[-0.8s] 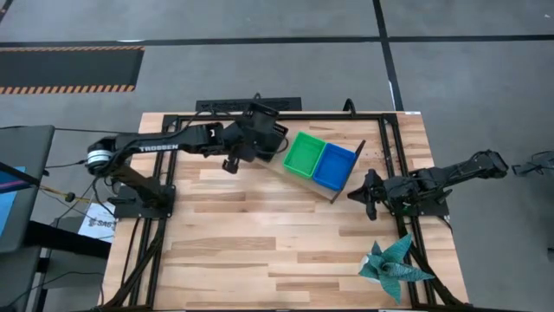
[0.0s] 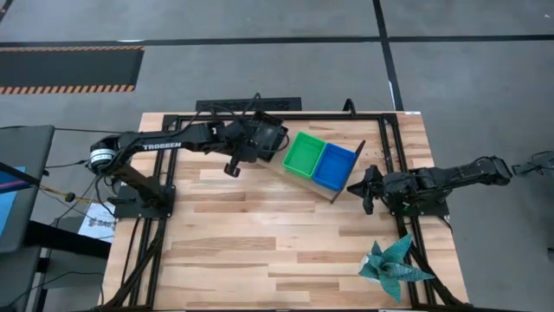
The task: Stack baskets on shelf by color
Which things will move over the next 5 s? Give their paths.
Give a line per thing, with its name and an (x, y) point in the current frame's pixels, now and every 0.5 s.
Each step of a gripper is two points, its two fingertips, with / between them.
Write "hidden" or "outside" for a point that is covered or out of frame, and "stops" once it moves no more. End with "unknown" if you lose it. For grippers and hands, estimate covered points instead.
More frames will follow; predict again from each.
robot's left gripper: (254, 153)/(254, 153) (255, 155)/(255, 155) (258, 150)/(257, 152) (256, 151)/(253, 158) (255, 176)/(253, 178) (254, 165)/(254, 166) (255, 157)/(255, 157) (262, 167)/(262, 167) (255, 188)/(255, 188) (240, 205)/(240, 205) (230, 179)/(230, 179)
robot's right gripper: (349, 191)/(350, 189) (349, 191)/(349, 189) (349, 191)/(349, 189) (349, 191)/(349, 189) (349, 191)/(349, 189) (349, 191)/(349, 189) (348, 191)/(348, 189) (344, 187)/(345, 185) (358, 188)/(357, 186) (360, 197)/(358, 195) (357, 186)/(356, 183)

